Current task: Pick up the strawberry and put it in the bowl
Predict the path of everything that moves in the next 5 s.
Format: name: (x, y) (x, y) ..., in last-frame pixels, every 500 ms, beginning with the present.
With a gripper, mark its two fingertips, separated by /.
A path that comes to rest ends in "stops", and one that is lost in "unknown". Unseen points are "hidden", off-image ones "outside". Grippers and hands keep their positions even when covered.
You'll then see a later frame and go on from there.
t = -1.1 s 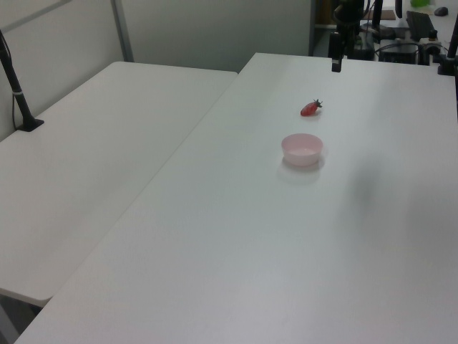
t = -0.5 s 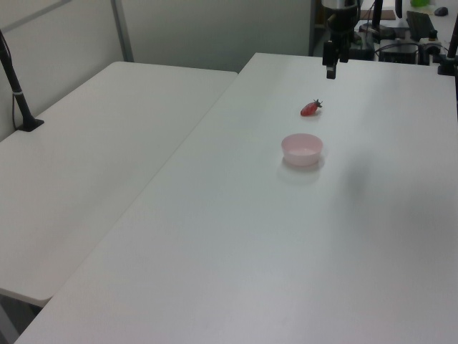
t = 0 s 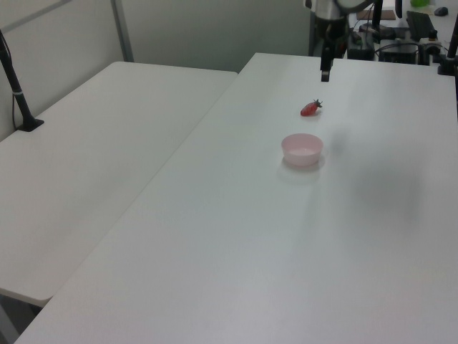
gripper: (329, 67)/(325, 82) (316, 91)/(313, 106) (309, 104)/(309, 118) (306, 104)/(306, 114) (310, 102)/(310, 110) (319, 97)/(318, 113) (319, 104)/(319, 113) (318, 106)/(318, 113) (317, 102)/(317, 113) (311, 98)/(307, 115) (307, 98)/(300, 113)

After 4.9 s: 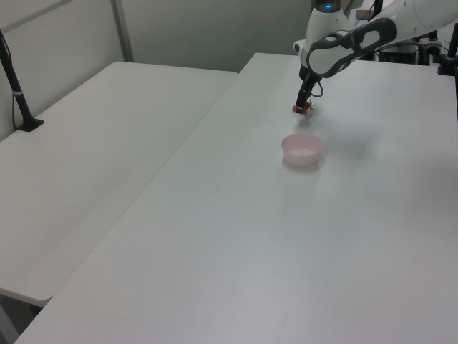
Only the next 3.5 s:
red strawberry: (302, 107) (302, 107) (301, 106) (292, 97) (280, 109) (292, 142) (307, 153) (307, 153)
gripper: (307, 98)/(300, 113) (305, 103)/(300, 114) (303, 105)/(299, 112) (295, 90)/(291, 96) (274, 109)/(272, 115) (289, 136)/(287, 146) (319, 82)/(309, 96) unknown

